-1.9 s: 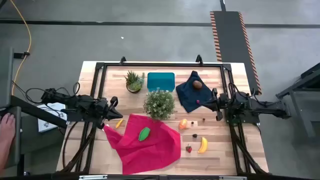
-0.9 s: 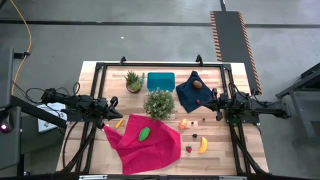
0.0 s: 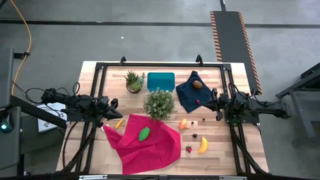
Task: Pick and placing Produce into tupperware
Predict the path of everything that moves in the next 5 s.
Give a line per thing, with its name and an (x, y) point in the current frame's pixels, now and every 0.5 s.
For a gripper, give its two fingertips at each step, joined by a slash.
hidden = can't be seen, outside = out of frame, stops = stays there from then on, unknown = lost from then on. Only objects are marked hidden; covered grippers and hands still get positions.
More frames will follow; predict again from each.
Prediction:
robot's left gripper: (122, 117)/(122, 117) (124, 112)/(124, 112) (124, 105)/(124, 105) (124, 100)/(124, 100) (124, 98)/(124, 98) (124, 98)/(124, 98) (124, 100)/(124, 100) stops
robot's right gripper: (201, 104)/(201, 104) (203, 97)/(203, 97) (204, 88)/(204, 88) (216, 75)/(216, 75) (205, 85)/(205, 85) (201, 96)/(203, 95) (197, 99)/(200, 97) (196, 97)/(199, 95) (197, 102)/(200, 100) stops

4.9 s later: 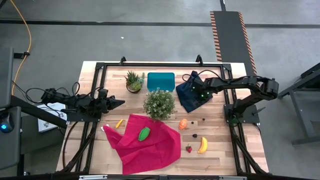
robot's right gripper: (195, 102)/(199, 99) (195, 102)/(199, 99) (197, 104)/(200, 101) (196, 103)/(198, 101) (196, 102)/(198, 101) (197, 102)/(198, 101) (197, 102)/(198, 101) (195, 101)/(196, 100) (192, 94)/(193, 94) (187, 84)/(187, 83) (184, 79)/(185, 79)

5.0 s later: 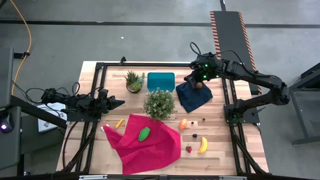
robot's right gripper: (184, 79)/(185, 79) (184, 79)/(185, 78) (179, 72)/(180, 71) (174, 68)/(174, 67) (167, 70)/(168, 69) (159, 65)/(159, 64) (154, 69)/(155, 68) (157, 66)/(158, 65) (159, 71)/(160, 71) (161, 77)/(161, 76) (163, 81)/(164, 80)

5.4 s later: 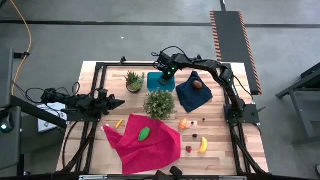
robot's right gripper: (164, 81)/(164, 80) (164, 81)/(164, 80) (163, 81)/(164, 80) (162, 82)/(164, 80) (162, 82)/(164, 79) (161, 76)/(163, 73) (166, 74)/(168, 71) (174, 78)/(176, 75) (181, 70)/(183, 66) (183, 65)/(186, 61) (194, 77)/(196, 74)

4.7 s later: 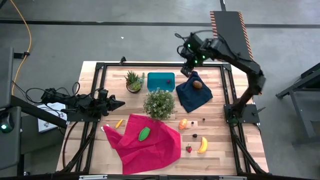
robot's left gripper: (125, 103)/(125, 103) (125, 101)/(125, 101) (124, 97)/(124, 97) stops
robot's right gripper: (183, 70)/(185, 67) (201, 79)/(203, 76) (202, 76)/(204, 72) (198, 79)/(201, 74) (198, 84)/(200, 78) (196, 86)/(199, 80) (196, 88)/(199, 82) (196, 88)/(198, 83) (197, 89)/(199, 84) (198, 87)/(200, 82) (195, 84)/(198, 79)

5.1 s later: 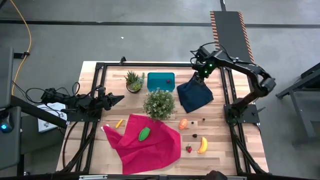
brown kiwi: (198, 78) (198, 73) (199, 67) (199, 60) (195, 54) (187, 53) (178, 55) (169, 58) (166, 66) (164, 73) (163, 78)
robot's right gripper: (195, 83)/(198, 79) (194, 75)/(198, 71) (196, 70)/(199, 66) (195, 61)/(196, 57) (192, 55)/(192, 51) (184, 54)/(184, 50) (173, 56)/(173, 52) (165, 64)/(167, 59) (161, 74)/(163, 68) (161, 80)/(162, 74) (161, 82)/(163, 77)

